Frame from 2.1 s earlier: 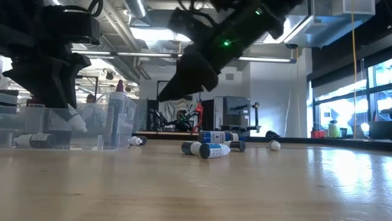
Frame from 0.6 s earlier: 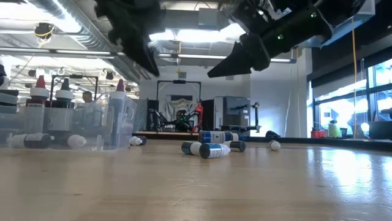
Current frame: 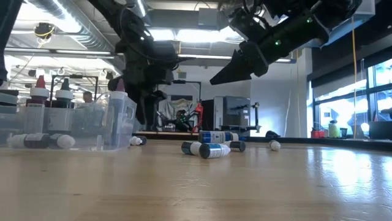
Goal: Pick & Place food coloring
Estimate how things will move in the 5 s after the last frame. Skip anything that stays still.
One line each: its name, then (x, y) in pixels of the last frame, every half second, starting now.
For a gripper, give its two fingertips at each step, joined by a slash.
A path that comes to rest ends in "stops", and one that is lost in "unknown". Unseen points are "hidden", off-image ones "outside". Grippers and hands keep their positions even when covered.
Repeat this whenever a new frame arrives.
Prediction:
small red food coloring bottle: (140, 141) (140, 141) (140, 141) (140, 141) (140, 141) (128, 126) (108, 102) (88, 78) (69, 114) (66, 132) (70, 139)
robot's left gripper: (151, 125)/(143, 124) (152, 127)/(142, 126) (147, 139)/(137, 139) (145, 144)/(136, 143) (144, 144)/(137, 143) (140, 128)/(137, 128) (139, 70)/(136, 67) (90, 83)/(86, 82) (68, 116)/(62, 117) (69, 121)/(63, 121) (70, 116)/(59, 115)

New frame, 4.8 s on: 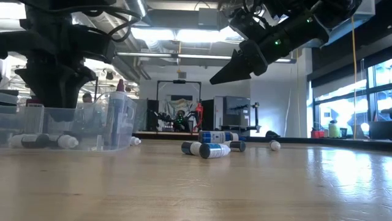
robot's left gripper: (70, 121)/(62, 121) (110, 72)/(101, 65) (127, 14)/(114, 2) (127, 19)/(114, 8) (127, 19)/(114, 9) (126, 21)/(113, 10) (126, 21)/(113, 10) (126, 21)/(113, 10) (126, 22)/(113, 12) (124, 25)/(111, 15) (124, 26)/(111, 15)
robot's right gripper: (210, 83)/(212, 81) (197, 62)/(200, 64) (163, 88)/(168, 87) (143, 119)/(152, 116) (133, 142)/(144, 137) (134, 144)/(143, 140) (137, 143)/(141, 141) (137, 143)/(141, 141) (134, 141)/(140, 138) (134, 145)/(140, 143) (136, 146)/(138, 145)

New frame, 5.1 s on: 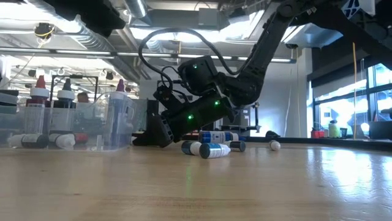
small white-capped food coloring bottle: (135, 141) (148, 120) (155, 71) (151, 24) (150, 25) (150, 25) (138, 35) (109, 58) (91, 90) (91, 102) (89, 108)
robot's left gripper: (124, 25)/(111, 15) (124, 25)/(111, 15) (115, 36)/(103, 27) (132, 58)/(126, 56) (147, 37)/(142, 33) (149, 28)/(146, 24) (149, 30)/(146, 27) (114, 65)/(109, 61) (88, 99)/(84, 96) (94, 106)/(90, 104) (93, 106)/(89, 105)
robot's right gripper: (136, 146)/(138, 146) (148, 123)/(150, 122) (157, 73)/(159, 72) (152, 26)/(153, 27) (153, 26)/(155, 27) (154, 29)/(156, 29) (155, 31)/(157, 32) (185, 52)/(189, 48) (197, 86)/(199, 83) (190, 95)/(191, 98) (183, 123)/(185, 123)

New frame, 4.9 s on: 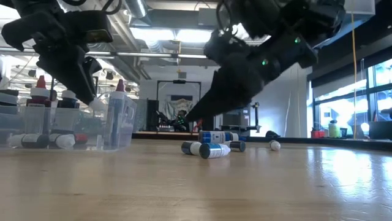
small dark food coloring bottle: (61, 141) (61, 141) (61, 141) (61, 141) (61, 141) (61, 141) (61, 141) (61, 141) (61, 141) (61, 141) (70, 140)
small white-capped food coloring bottle: (90, 101) (83, 139) (78, 140) (77, 140) (78, 141) (78, 141) (78, 141) (78, 141) (77, 141) (77, 141) (84, 140)
small teal food coloring bottle: (194, 148) (194, 148) (194, 148) (195, 148) (194, 147) (187, 78) (176, 24) (171, 20) (173, 21) (167, 28) (128, 65)
robot's left gripper: (93, 106)/(89, 104) (93, 106)/(88, 105) (92, 102)/(86, 100) (95, 90)/(89, 85) (107, 76)/(101, 70) (140, 47)/(134, 42) (155, 38)/(149, 32) (170, 27)/(167, 21) (171, 23)/(169, 21) (167, 29)/(165, 27) (106, 80)/(100, 75)
robot's right gripper: (187, 119)/(189, 120) (187, 137)/(188, 135) (193, 143)/(195, 142) (196, 155)/(196, 151) (194, 153)/(194, 151) (184, 84)/(185, 83) (173, 29)/(174, 31) (172, 24)/(172, 26) (172, 25)/(172, 27) (179, 45)/(179, 48) (206, 76)/(199, 82)

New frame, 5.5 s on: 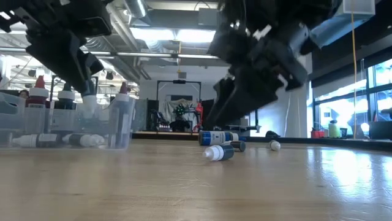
small teal food coloring bottle: (89, 102) (91, 102) (93, 102) (93, 114) (94, 122) (103, 141) (100, 141) stops
small blue food coloring bottle: (219, 153) (219, 153) (219, 153) (219, 153) (219, 153) (219, 153) (201, 107) (183, 61) (175, 47) (170, 29) (171, 33)
robot's left gripper: (90, 96)/(85, 92) (94, 98)/(90, 96) (98, 91)/(94, 89) (92, 110)/(89, 109) (95, 117)/(92, 117) (96, 117)/(92, 116) (100, 96)/(94, 91) (142, 51)/(135, 44) (154, 34)/(143, 24) (163, 32)/(152, 30) (173, 32)/(165, 39)
robot's right gripper: (216, 127)/(206, 128) (223, 144)/(210, 145) (223, 144)/(210, 144) (223, 144)/(210, 144) (226, 155)/(210, 156) (224, 155)/(212, 156) (216, 144)/(211, 145) (182, 61)/(181, 62) (176, 47)/(175, 49) (171, 29)/(170, 33) (171, 33)/(170, 37)

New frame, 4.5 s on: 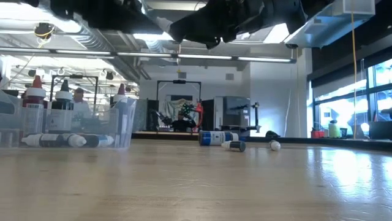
small blue food coloring bottle: (170, 29) (171, 33) (172, 32) (172, 34) (171, 44) (152, 63) (110, 83) (92, 97) (90, 108) (89, 118) (90, 124)
robot's left gripper: (163, 32)/(152, 30) (173, 32)/(165, 39) (176, 30)/(172, 35) (176, 30)/(173, 34) (174, 41)/(171, 43) (162, 59)/(160, 61) (107, 85)/(105, 84) (90, 102)/(88, 102) (89, 112)/(88, 112) (90, 122)/(88, 122) (100, 122)/(98, 122)
robot's right gripper: (171, 29)/(170, 33) (171, 33)/(170, 37) (171, 33)/(170, 38) (172, 37)/(171, 40) (181, 55)/(182, 58) (207, 95)/(209, 91) (211, 100)/(213, 97) (218, 107)/(220, 107) (230, 134)/(233, 132) stops

